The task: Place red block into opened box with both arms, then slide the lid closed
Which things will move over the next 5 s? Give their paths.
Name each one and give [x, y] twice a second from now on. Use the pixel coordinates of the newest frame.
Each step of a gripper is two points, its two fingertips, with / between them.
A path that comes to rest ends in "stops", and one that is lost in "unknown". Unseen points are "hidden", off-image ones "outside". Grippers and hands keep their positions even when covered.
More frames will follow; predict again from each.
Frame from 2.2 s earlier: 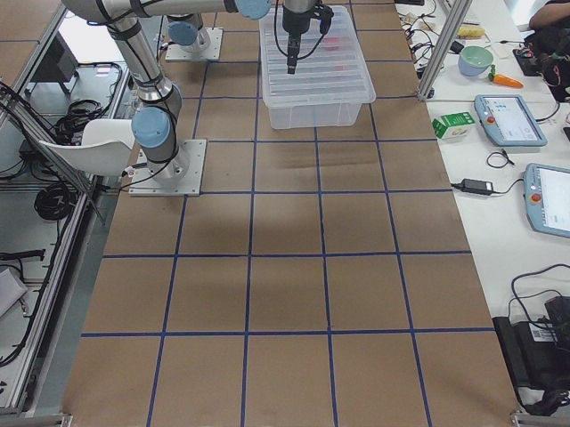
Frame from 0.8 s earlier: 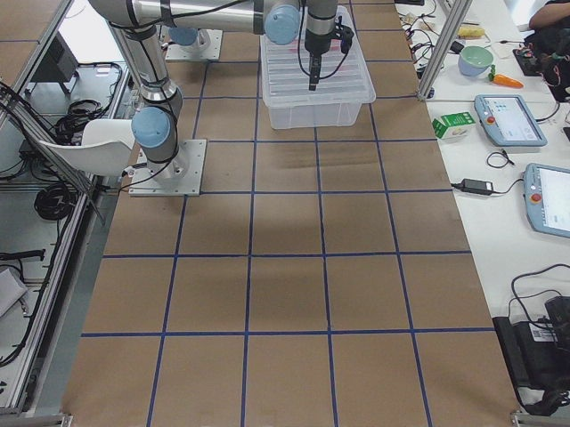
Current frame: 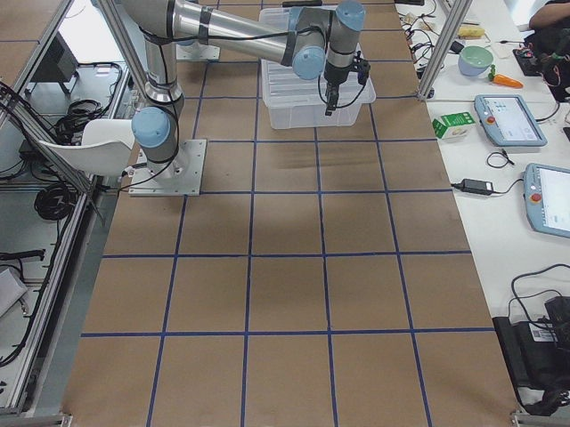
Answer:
clear plastic box lid: [313, 54] [313, 54] [314, 54] [314, 58] [314, 62] [315, 67] [316, 72] [316, 76] [317, 81] [317, 85] [317, 86]
robot's right gripper: [328, 96]/[328, 114] [324, 100]/[323, 118] [324, 102]/[323, 120] [326, 103]/[326, 121] [328, 108]/[328, 127] [329, 114]/[329, 132] [329, 120]/[331, 139] [329, 126]/[331, 145] [329, 130]/[331, 150] [328, 136]/[331, 156] [327, 138]/[331, 159]

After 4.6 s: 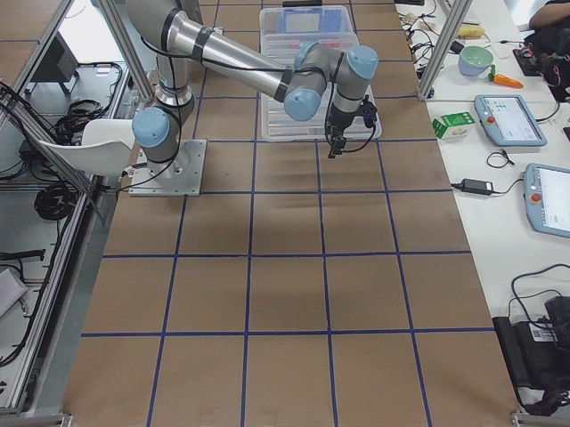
robot's left gripper: outside outside outside outside outside [309, 3]/[306, 10] [310, 17]/[307, 23] [310, 22]/[308, 26] [313, 15]/[312, 17] outside [315, 2]/[314, 6]
robot's right gripper: [328, 137]/[331, 157] [327, 137]/[331, 158] [326, 127]/[330, 147] [313, 100]/[315, 120] [303, 72]/[302, 90] [298, 66]/[298, 83] stops

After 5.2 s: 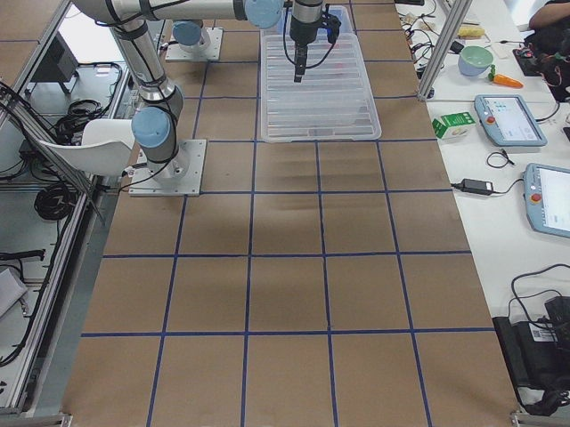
robot's left gripper: [311, 11]/[311, 14] [307, 27]/[307, 31] [306, 36]/[306, 40] [306, 43]/[306, 47] [306, 47]/[306, 51] [314, 33]/[314, 42] [316, 5]/[316, 15] outside outside outside outside
robot's right gripper: [298, 63]/[297, 81] [298, 63]/[297, 82] [298, 63]/[297, 82] [298, 63]/[297, 82] [298, 64]/[298, 82] [298, 65]/[298, 83] [302, 75]/[300, 94] [309, 100]/[308, 121] [315, 127]/[317, 150] [313, 141]/[316, 164] [312, 145]/[314, 168]

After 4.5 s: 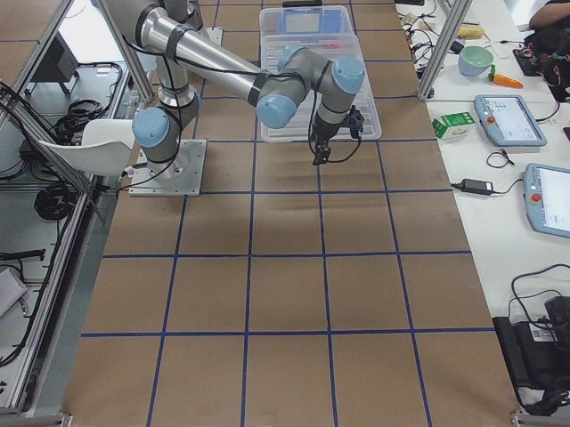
clear plastic box lid: [317, 86] [317, 86] [317, 86] [317, 85] [317, 83] [316, 80] [316, 76] [316, 71] [315, 66] [314, 60] [314, 58]
robot's right gripper: [313, 141]/[316, 164] [312, 145]/[314, 168] [311, 145]/[313, 168] [311, 145]/[312, 168] [309, 144]/[309, 167] [310, 138]/[310, 160] [312, 134]/[311, 156] [312, 128]/[312, 149] [313, 124]/[312, 144] [312, 116]/[310, 135] [312, 111]/[309, 130]

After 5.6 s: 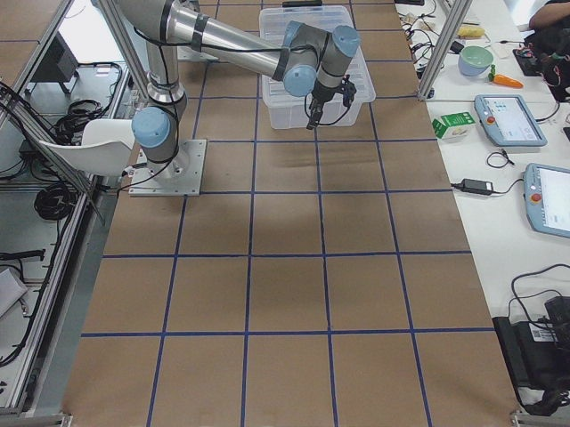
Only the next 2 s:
robot's right gripper: [311, 110]/[309, 128] [319, 98]/[316, 116] [314, 68]/[310, 86] [301, 53]/[298, 70] [297, 57]/[294, 75]

